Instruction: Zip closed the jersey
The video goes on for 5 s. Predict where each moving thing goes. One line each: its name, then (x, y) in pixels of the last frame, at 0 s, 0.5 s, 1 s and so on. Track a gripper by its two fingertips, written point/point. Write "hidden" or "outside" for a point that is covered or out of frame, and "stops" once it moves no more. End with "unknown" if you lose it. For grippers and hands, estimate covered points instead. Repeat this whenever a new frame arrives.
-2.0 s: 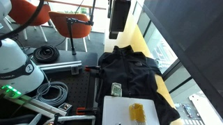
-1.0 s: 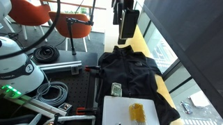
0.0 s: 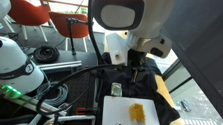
gripper: (132, 79)/(127, 64) (136, 89)/(131, 75) (136, 94)/(132, 81) (134, 95)/(130, 81) (129, 98)/(127, 84) (131, 101)/(129, 87) (133, 98)/(130, 85) (132, 96)/(130, 84) (131, 96)/(129, 84) (130, 95)/(128, 84) (129, 93)/(129, 89)

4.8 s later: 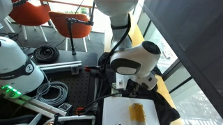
gripper: (129, 94)/(128, 86) (129, 92)/(129, 91) (129, 91)/(129, 90) (129, 84)/(128, 83) (125, 74)/(125, 73) (125, 64)/(125, 63) (126, 55)/(125, 54) (125, 51)/(125, 51) (124, 48)/(124, 47) (123, 46)/(123, 45) (123, 44)/(123, 43)

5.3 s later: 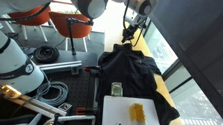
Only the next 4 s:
gripper: (123, 43)/(122, 42) (123, 42)/(122, 41) (130, 38)/(126, 34) (143, 35)/(137, 29) (151, 36)/(144, 31) (150, 38)/(144, 32) (146, 40)/(139, 34) (136, 46)/(131, 39) (126, 60)/(122, 50)

